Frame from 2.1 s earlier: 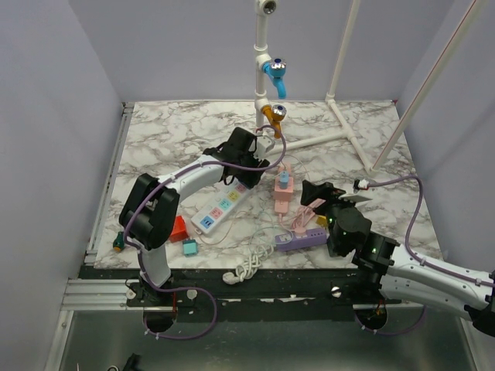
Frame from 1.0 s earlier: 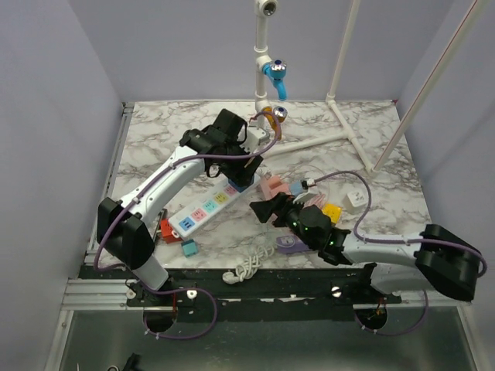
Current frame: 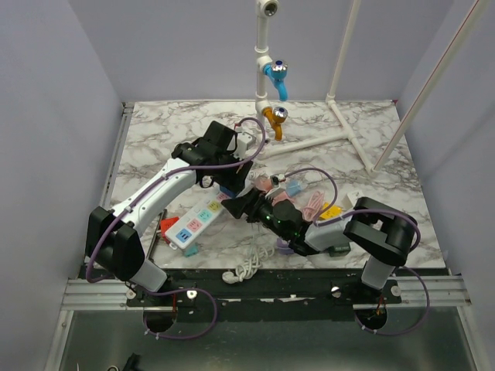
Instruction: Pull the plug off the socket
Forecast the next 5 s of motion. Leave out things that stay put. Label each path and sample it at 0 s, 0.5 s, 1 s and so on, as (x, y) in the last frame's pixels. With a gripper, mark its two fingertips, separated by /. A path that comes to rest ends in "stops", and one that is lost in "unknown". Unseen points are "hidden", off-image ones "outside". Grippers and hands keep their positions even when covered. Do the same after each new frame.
white power strip with colored sockets: (210, 216) (215, 215) (221, 214) (222, 212) (220, 207) (230, 213) stops
dark blue cube adapter: (230, 185) (234, 184) (237, 182) (236, 179) (234, 174) (239, 172) (246, 184) (243, 195) (239, 206) (236, 215) (239, 211)
tan cube adapter: hidden hidden (236, 165) (234, 162) (231, 157) (226, 157) (234, 170) (230, 182) (223, 196) (218, 207) (221, 203)
light blue charger plug: (293, 188) (294, 188) (295, 187) (292, 183) (289, 179) (296, 184) (297, 184) (297, 184) hidden hidden hidden
robot's left gripper: (227, 178)/(242, 188) (232, 176)/(248, 184) (231, 175)/(247, 182) (230, 174)/(246, 181) (224, 167)/(240, 175) (225, 166)/(241, 175) (235, 171)/(246, 186) (233, 186)/(235, 209) (230, 203)/(227, 229) (230, 205)/(226, 231) (234, 200)/(231, 226)
robot's right gripper: (222, 202)/(234, 204) (218, 203)/(230, 205) (223, 198)/(229, 201) (226, 197)/(230, 200) (221, 192)/(226, 195) (233, 201)/(238, 205) (234, 199)/(246, 206) (248, 197)/(267, 194) (257, 208)/(269, 181) (252, 224)/(254, 189) (243, 227)/(244, 193)

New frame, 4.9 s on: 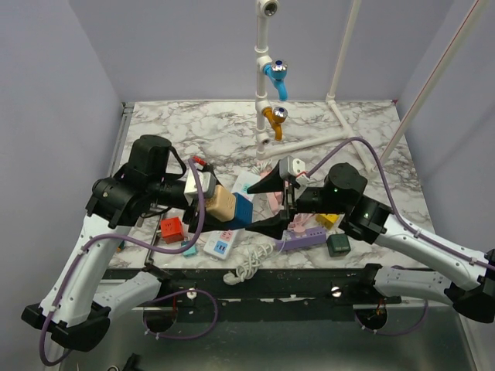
dark blue cube adapter: (239, 211) (242, 207) (242, 207) (245, 210) (247, 212) (246, 212) (245, 212) (247, 214) (250, 216) (245, 215) (242, 218)
tan cube adapter: (220, 203) (224, 201) (224, 202) (225, 206) (227, 208) (227, 209) (227, 210) (229, 211) (231, 213) (226, 213) (224, 217)
robot's left gripper: (234, 201)/(230, 226) (236, 199)/(234, 224) (235, 200)/(232, 227) (234, 196)/(228, 235) (237, 201)/(232, 224) (235, 199)/(226, 235) (233, 203)/(229, 226) (234, 207)/(228, 229) (235, 204)/(229, 227) (231, 203)/(225, 225) (229, 213)/(221, 234)
robot's right gripper: (245, 227)/(246, 192) (233, 229)/(233, 197) (231, 225)/(233, 201) (236, 224)/(239, 201) (235, 230)/(238, 206) (235, 226)/(240, 202) (234, 227)/(238, 204) (235, 229)/(242, 206) (237, 226)/(244, 204) (234, 225)/(241, 203) (233, 230)/(239, 207)

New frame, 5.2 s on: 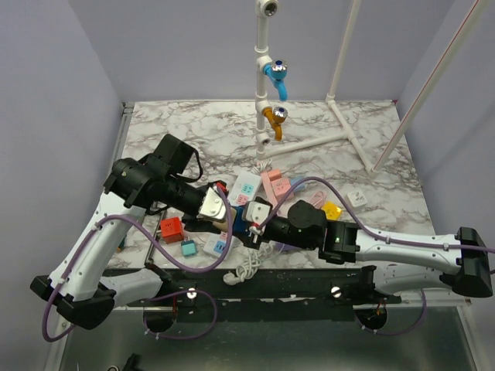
dark blue cube adapter: (241, 220) (253, 227) (278, 198) (309, 169) hidden hidden (354, 226) stops
tan cube adapter: (223, 220) (214, 228) (207, 212) (193, 192) (190, 196) (188, 204) (186, 211) stops
robot's left gripper: (229, 212)/(221, 233) (219, 223)/(210, 246) (211, 193)/(214, 211) (193, 188)/(204, 197) (186, 195)/(199, 202) (188, 202)/(201, 209) (185, 188)/(206, 201) (196, 178)/(214, 201) (216, 190)/(232, 211) (231, 197)/(246, 214) (224, 186)/(240, 205)
robot's right gripper: (233, 230)/(239, 207) (256, 244)/(262, 224) (273, 198)/(289, 186) (321, 173)/(339, 180) (344, 191)/(359, 205) (350, 213)/(364, 228) (349, 220)/(362, 235) (346, 200)/(364, 221) (331, 172)/(348, 192) (310, 168)/(328, 185) (302, 175)/(320, 189)

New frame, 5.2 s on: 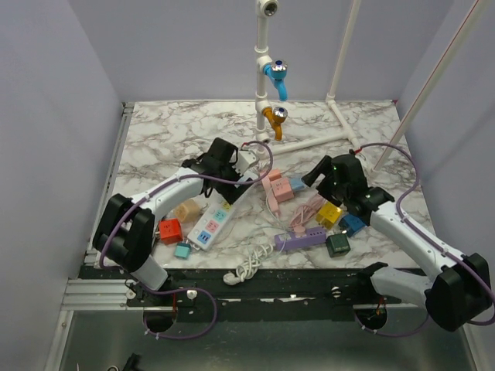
purple power strip: (301, 239) (301, 239) (301, 239) (301, 239) (300, 239) (300, 234) (298, 227) (296, 223) stops
light blue charger plug: (297, 184) (297, 184) (297, 184) (297, 184) (297, 184) (295, 185) (293, 182) (291, 177) hidden hidden (288, 173)
round pink plug with cord: (299, 230) (299, 230) (299, 230) (299, 230) (299, 230) (297, 226) (294, 220) hidden hidden hidden hidden
dark green cube adapter: (338, 245) (338, 245) (338, 245) (338, 245) hidden hidden (348, 240) stops
robot's left gripper: (221, 178)/(237, 197) (228, 168)/(243, 190) (257, 204)/(251, 236) (261, 193)/(255, 224) (249, 193)/(243, 225) (254, 190)/(248, 222) (270, 185)/(261, 216) (296, 184)/(280, 211) (301, 208)/(281, 229) (302, 211)/(286, 228) (296, 215)/(290, 223)
robot's right gripper: (304, 179)/(322, 192) (304, 200)/(319, 208) (305, 215)/(323, 225) (306, 236)/(325, 251) (311, 223)/(324, 241) (314, 224)/(320, 234) (311, 205)/(318, 211) (307, 202)/(313, 206) stops

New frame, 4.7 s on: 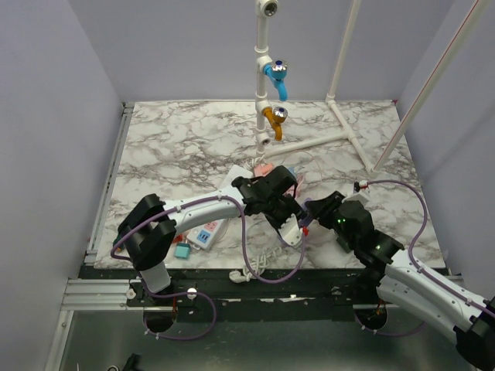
purple power strip: (297, 223) (296, 223) (294, 221) (292, 220) (297, 225) (303, 230) (309, 237) (314, 246) stops
light blue charger plug: (288, 173) (288, 173) (287, 172) (282, 170) (280, 169) (278, 169) (277, 169) hidden hidden (282, 178) hidden
robot's left gripper: (299, 213)/(290, 223) (296, 215)/(289, 222) (291, 212)/(285, 220) (286, 209)/(280, 217) (279, 209)/(273, 217) (279, 207)/(273, 215) (283, 216)/(277, 223) (296, 204)/(281, 228) (259, 148)/(260, 180) (231, 164)/(240, 191) (229, 167)/(239, 194)
robot's right gripper: (307, 203)/(313, 206) (307, 203)/(313, 207) (307, 202)/(313, 205) (301, 198)/(308, 202) (308, 203)/(315, 208) (315, 209)/(322, 215) (322, 209)/(333, 219) (323, 204)/(336, 216) (307, 190)/(323, 200) (276, 189)/(296, 196) (267, 183)/(287, 188)

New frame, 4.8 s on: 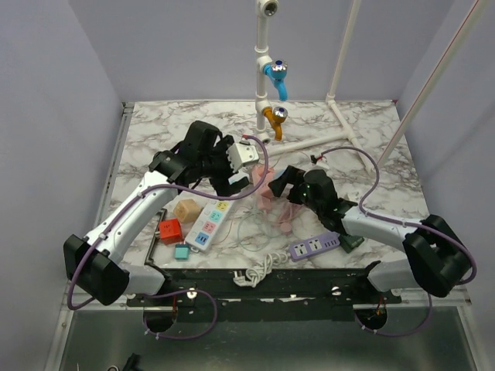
white power strip with colored sockets: (217, 211) (217, 211) (217, 211) (208, 225) (200, 235) (202, 229) stops
pink power strip with pink cube adapter: (265, 186) (264, 186) (264, 186) (265, 192) (260, 197) (258, 189) stops
light blue charger plug: (280, 177) hidden hidden hidden (275, 181) (272, 173) (272, 170) (273, 170) stops
round pink plug with cord: (286, 227) (285, 226) (282, 224) (293, 235) (292, 240) (283, 237) stops
robot's left gripper: (230, 163)/(240, 190) (229, 168)/(239, 194) (228, 169)/(238, 196) (234, 174)/(233, 204) (249, 177)/(239, 203) (268, 204)/(250, 222) (280, 217)/(258, 232) (288, 209)/(269, 223) (284, 207)/(266, 219) (275, 201)/(266, 210) (272, 206)/(264, 214)
robot's right gripper: (270, 184)/(291, 189) (262, 183)/(281, 187) (261, 183)/(274, 187) (263, 189)/(276, 190) (262, 197)/(273, 198) (258, 182)/(269, 183) (259, 182)/(270, 183) (259, 183)/(271, 184) stops

